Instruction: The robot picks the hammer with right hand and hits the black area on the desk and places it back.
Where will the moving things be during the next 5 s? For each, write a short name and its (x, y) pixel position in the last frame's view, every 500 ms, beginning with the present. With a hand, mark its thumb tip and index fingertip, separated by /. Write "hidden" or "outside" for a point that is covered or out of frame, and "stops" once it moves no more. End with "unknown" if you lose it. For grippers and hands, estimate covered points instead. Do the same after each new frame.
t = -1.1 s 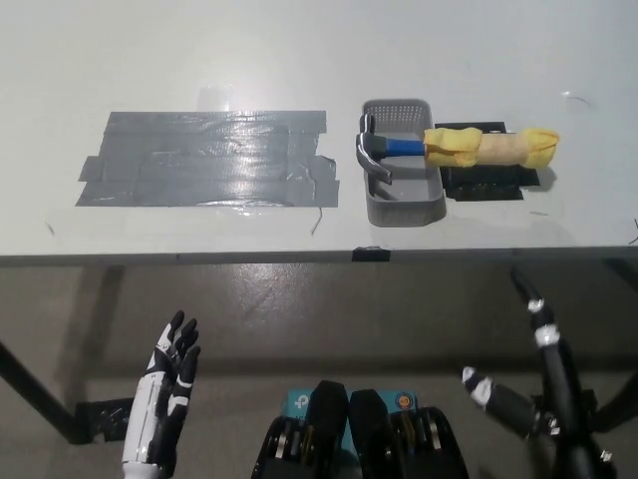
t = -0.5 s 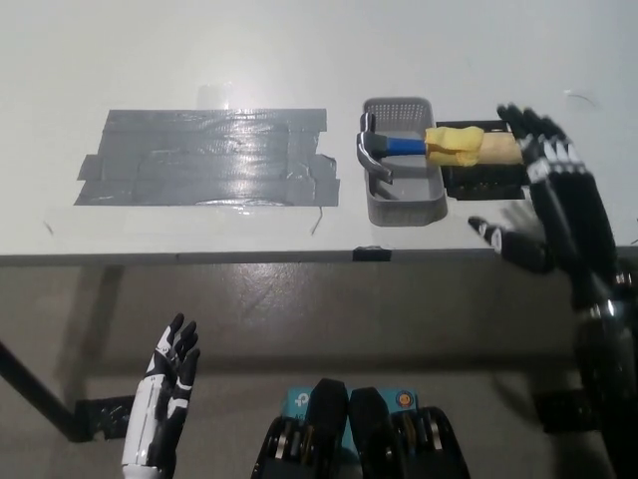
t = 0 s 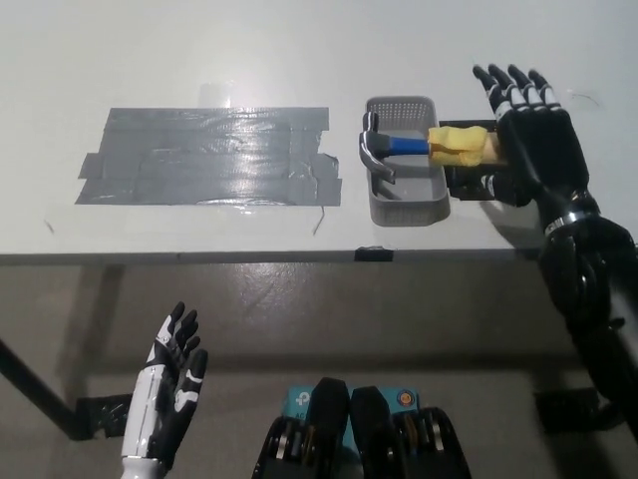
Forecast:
claw hammer with yellow-wrapped handle: (459, 148) (459, 148) (459, 148) (459, 148) (461, 147) (471, 131) (492, 125) (531, 141) (565, 148) (579, 155) (600, 96)
left robot hand: (202, 351)/(181, 304) (206, 350)/(181, 303) (207, 348)/(181, 299) (206, 344)/(181, 295) (206, 345)/(181, 295) (208, 339)/(182, 292) (212, 336)/(183, 289) (215, 340)/(183, 289) (214, 341)/(185, 289) (208, 337)/(190, 289) (207, 325)/(200, 281)
right robot hand: (461, 180)/(476, 68) (469, 186)/(481, 80) (463, 183)/(469, 83) (457, 181)/(460, 99) (467, 174)/(465, 117) (481, 160)/(482, 104) (497, 162)/(505, 91) (529, 174)/(550, 124) (557, 174)/(590, 143) (567, 185)/(608, 153) (610, 154)/(630, 115)

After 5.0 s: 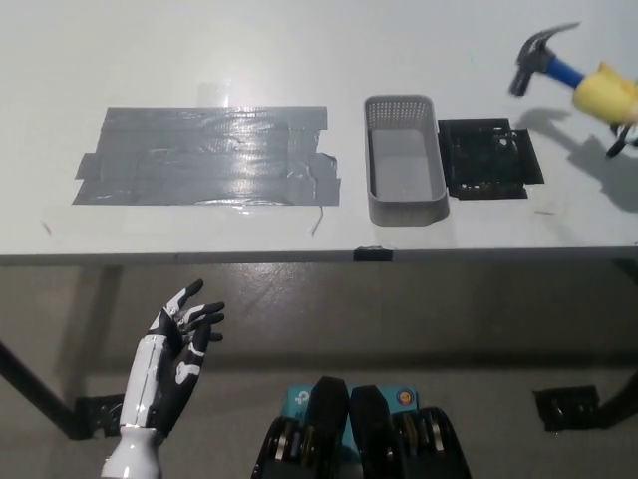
claw hammer with yellow-wrapped handle: (600, 96) (615, 53) hidden hidden (569, 159) (566, 134) (542, 139) (545, 139) (538, 148) stops
left robot hand: (207, 325)/(200, 281) (208, 323)/(202, 282) (207, 318)/(207, 277) (210, 318)/(211, 279) (208, 318)/(211, 280) (202, 319)/(208, 282) (197, 323)/(206, 286) (194, 330)/(201, 292) (192, 341)/(193, 300) (168, 343)/(174, 289) (170, 339)/(176, 288)
right robot hand: (610, 154)/(630, 115) (628, 117)/(608, 88) outside outside (576, 199)/(585, 142) (570, 172)/(581, 115) (531, 170)/(559, 123) (536, 165)/(564, 115) (538, 137)/(583, 69) (581, 28)/(636, 0) (552, 141)/(623, 66)

